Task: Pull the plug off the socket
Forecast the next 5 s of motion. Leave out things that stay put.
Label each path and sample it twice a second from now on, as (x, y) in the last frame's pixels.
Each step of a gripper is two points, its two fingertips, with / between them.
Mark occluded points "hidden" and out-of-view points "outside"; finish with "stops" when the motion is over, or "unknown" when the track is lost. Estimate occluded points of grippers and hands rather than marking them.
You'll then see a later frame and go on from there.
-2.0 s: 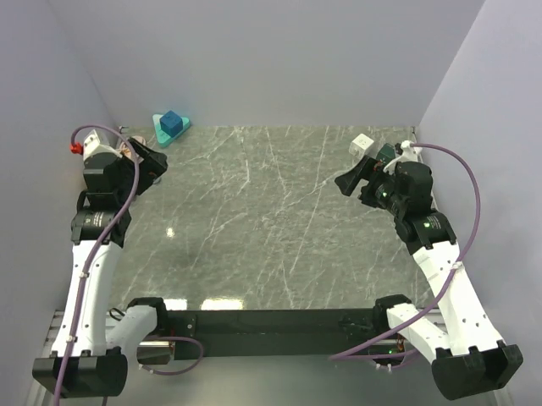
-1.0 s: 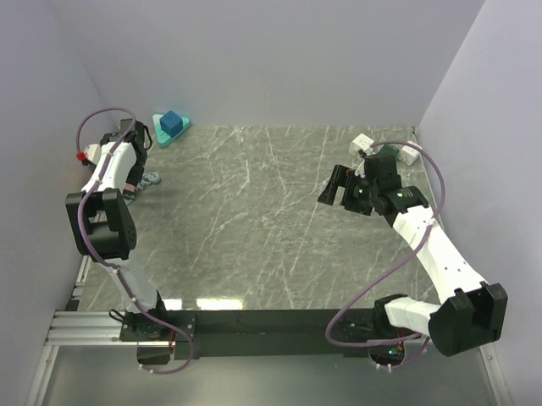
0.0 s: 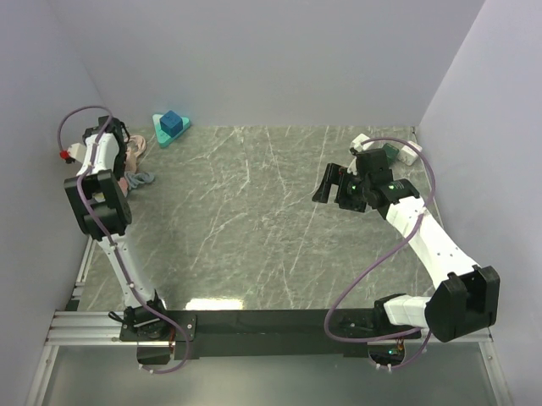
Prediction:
round light blue socket: (115, 188) (115, 189) (181, 200) (248, 211) (258, 213) (258, 213) (257, 215) (256, 222) (252, 228) stops
yellow cube plug: hidden hidden hidden (256, 194) (256, 194) (256, 194) (255, 195) (262, 200) (258, 203) (258, 206) (264, 207)
pink cube plug: (117, 187) (117, 190) (182, 202) (248, 213) (258, 213) (258, 213) (257, 214) (262, 220) (261, 226) stops
robot's left gripper: (111, 196)/(116, 174) (112, 201)/(117, 186) (186, 218)/(201, 207) (244, 219)/(270, 214) (221, 196)/(244, 184) (205, 224)/(226, 211) (206, 233)/(226, 220) (211, 237)/(230, 224) (226, 231)/(245, 219) (239, 226)/(247, 221) (243, 224)/(248, 221)
robot's right gripper: (314, 198)/(338, 205) (313, 198)/(337, 204) (316, 200)/(340, 207) (320, 203)/(346, 213) (283, 181)/(311, 184) (246, 191)/(272, 187) (244, 204)/(265, 200) (247, 210)/(265, 208) (249, 215)/(266, 218) (246, 215)/(262, 219) (253, 213)/(268, 218)

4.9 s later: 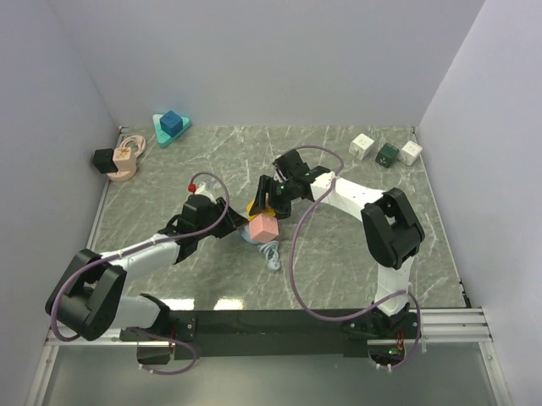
yellow cube plug: (262, 208) (273, 205) (289, 187) (335, 167) (360, 162) (368, 157) stops
pink cube plug: (263, 228) (272, 226) (270, 223) (266, 226) (267, 227) (268, 226) (270, 226) (270, 226) (270, 227) (270, 228) (274, 226)
robot's left gripper: (241, 224)/(247, 221) (252, 214)/(258, 211) (251, 214)/(257, 212) (243, 220)/(249, 217) (245, 220)/(251, 217) (246, 219)/(252, 216) (248, 219)/(254, 216) (247, 219)/(253, 216) (243, 222)/(258, 213) (253, 221)/(265, 214) (256, 219)/(261, 216)
robot's right gripper: (249, 214)/(265, 219) (267, 204)/(282, 210) (267, 204)/(283, 210) (326, 160)/(339, 172) (352, 158)/(362, 173) (347, 161)/(364, 180) (285, 220)/(307, 227) (260, 225)/(282, 230) (257, 231)/(272, 233) (257, 233)/(272, 235) (262, 229)/(277, 232)

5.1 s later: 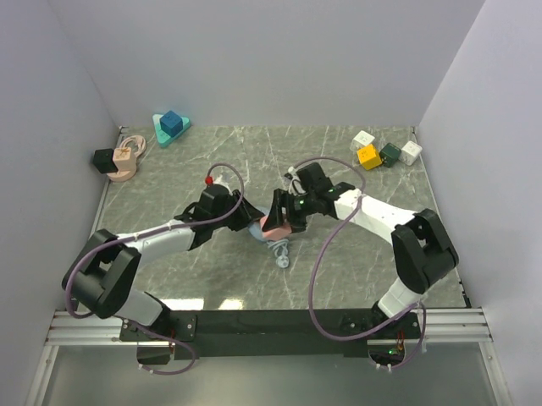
round light blue socket: (263, 224) (246, 232) (247, 232) (239, 235) (235, 237) (238, 237) (264, 234) (323, 228) (368, 230) stops
pink cube plug: (275, 226) (328, 184) (363, 181) (372, 176) (380, 176) stops
robot's left gripper: (256, 219)/(261, 215) (241, 226)/(247, 222) (243, 226)/(249, 222) (225, 231)/(241, 220) (215, 241)/(236, 229) (238, 257)/(261, 244) (248, 255)/(261, 249) (319, 244)/(331, 244) (342, 247)/(366, 250) (266, 187)/(291, 179) (186, 138)/(205, 122)
robot's right gripper: (265, 228)/(279, 231) (319, 182)/(333, 191) (357, 171)/(367, 189) (360, 169)/(374, 190) (338, 204)/(360, 220) (340, 212)/(362, 227) (335, 213)/(357, 228) (362, 196)/(383, 217) (384, 174)/(401, 200) (356, 180)/(376, 199) (313, 179)/(334, 190)

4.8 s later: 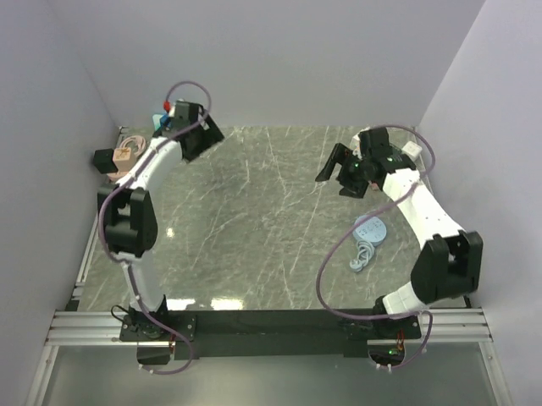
round light blue socket: (369, 230) (369, 230) (369, 230) (369, 230) (369, 230) (369, 230) (374, 234) (384, 238) stops
teal triangular socket: (169, 129) (169, 129) (169, 129) (173, 131) (194, 138) (235, 162) (260, 180) (260, 182) (260, 182) (264, 188) (269, 198)
dark blue cube plug: (171, 123) (171, 123) (171, 123) (174, 124) (193, 134) (240, 157) (270, 173) (271, 174) (271, 174) (275, 177) (274, 184)
robot's left gripper: (199, 154)/(221, 139) (166, 117)/(181, 96) (153, 123)/(166, 102) (156, 131)/(166, 111) (175, 132)/(183, 118) (227, 162)/(236, 152) (241, 187)/(251, 179) (233, 187)/(246, 177) (232, 159)/(248, 153) (253, 172)/(258, 170) (251, 201)/(254, 200)
robot's right gripper: (318, 179)/(340, 192) (308, 190)/(328, 200) (304, 184)/(324, 195) (302, 179)/(321, 191) (301, 179)/(319, 190) (305, 188)/(324, 199) (329, 226)/(353, 237) (358, 231)/(380, 248) (312, 176)/(336, 187) (296, 178)/(320, 187) (286, 175)/(311, 178)

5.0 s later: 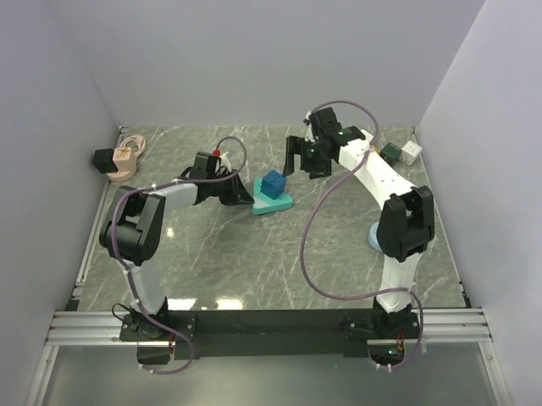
teal triangular socket: (269, 199) (269, 199) (268, 200) (261, 203) (253, 201) (251, 199) (253, 197) (242, 193) (233, 189) (238, 185) (254, 187)
dark blue cube plug: (274, 184) (274, 184) (272, 187) (267, 191) (261, 189) (259, 188) (263, 189) (279, 179) (324, 199) (346, 210) (339, 184)
robot's left gripper: (251, 201)/(253, 200) (235, 187)/(236, 187) (229, 197)/(229, 197) (234, 202)/(244, 196) (241, 205)/(252, 200) (244, 206)/(250, 203) (249, 203)/(254, 200) (243, 204)/(249, 201) (229, 196)/(234, 193) (232, 190)/(237, 186) (253, 200)/(258, 197)
robot's right gripper: (285, 175)/(309, 177) (269, 166)/(294, 176) (263, 178)/(284, 191) (258, 187)/(274, 196) (252, 186)/(267, 194) (248, 185)/(262, 192) (259, 182)/(272, 190) (259, 183)/(272, 191) (320, 190)/(336, 199) (347, 193)/(362, 204) (343, 149)/(354, 162)

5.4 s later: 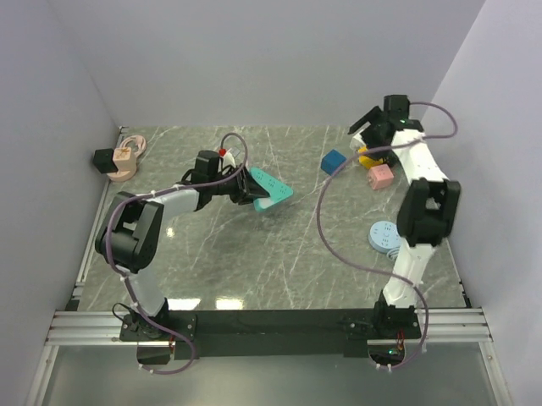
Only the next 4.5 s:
teal triangular socket: (268, 189) (284, 181) (288, 177) (317, 172) (355, 182) (379, 217) (374, 221) (369, 219) stops
robot's left gripper: (265, 198)/(269, 195) (285, 191)/(286, 185) (290, 190)/(291, 183) (289, 198)/(292, 179) (248, 204)/(264, 186) (211, 198)/(228, 179) (191, 196)/(208, 177) (162, 181)/(179, 160) (137, 176)/(149, 153) (128, 175)/(132, 151)
robot's right gripper: (350, 134)/(365, 154) (298, 188)/(309, 203) (292, 178)/(298, 190) (298, 174)/(300, 181) (362, 184)/(367, 191) (384, 211)/(389, 221) (382, 225)/(394, 249) (363, 189)/(377, 211) (302, 178)/(322, 191) (289, 184)/(309, 196)

